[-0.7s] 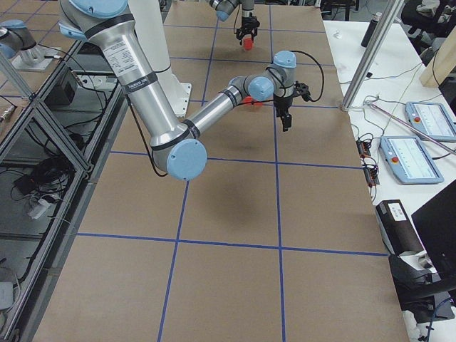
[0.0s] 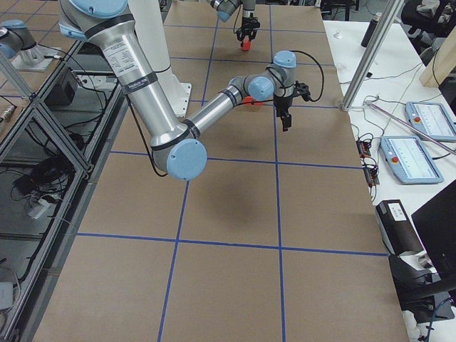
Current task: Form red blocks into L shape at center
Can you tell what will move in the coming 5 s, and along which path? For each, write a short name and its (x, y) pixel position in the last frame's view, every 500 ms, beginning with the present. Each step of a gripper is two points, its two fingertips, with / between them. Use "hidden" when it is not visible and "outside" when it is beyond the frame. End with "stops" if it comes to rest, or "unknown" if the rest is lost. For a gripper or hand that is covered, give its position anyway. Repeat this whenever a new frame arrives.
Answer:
red cube block: (246, 44) (253, 50) (261, 55) (264, 68) (264, 78) (262, 82) (261, 87) (260, 89) (258, 90) stops
robot's left gripper: (248, 46)/(242, 47) (255, 50)/(248, 50) (264, 57)/(256, 57) (265, 70)/(257, 71) (268, 83)/(260, 84) (267, 87)/(258, 87) (265, 89)/(256, 90) (263, 92)/(254, 92) stops
robot's right gripper: (279, 117)/(285, 131) (280, 119)/(286, 132) (283, 130)/(291, 144) (284, 141)/(291, 156) (284, 145)/(290, 160) stops

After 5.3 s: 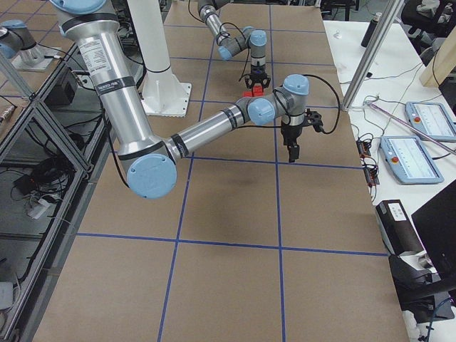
robot's left gripper: (262, 94)/(253, 94) (262, 94)/(253, 95) (263, 95)/(252, 95) (265, 94)/(251, 94) (271, 90)/(256, 90) (272, 79)/(258, 79) (279, 63)/(264, 65) (294, 38)/(281, 43) (296, 15)/(286, 21) outside/(285, 2) outside
robot's right gripper: (286, 146)/(291, 161) (286, 146)/(291, 162) (286, 146)/(291, 162) (286, 146)/(291, 162) (286, 146)/(291, 161) (286, 145)/(291, 161) (286, 146)/(291, 162) (286, 147)/(291, 164) (285, 158)/(291, 176) (281, 183)/(285, 206) (270, 205)/(276, 229)

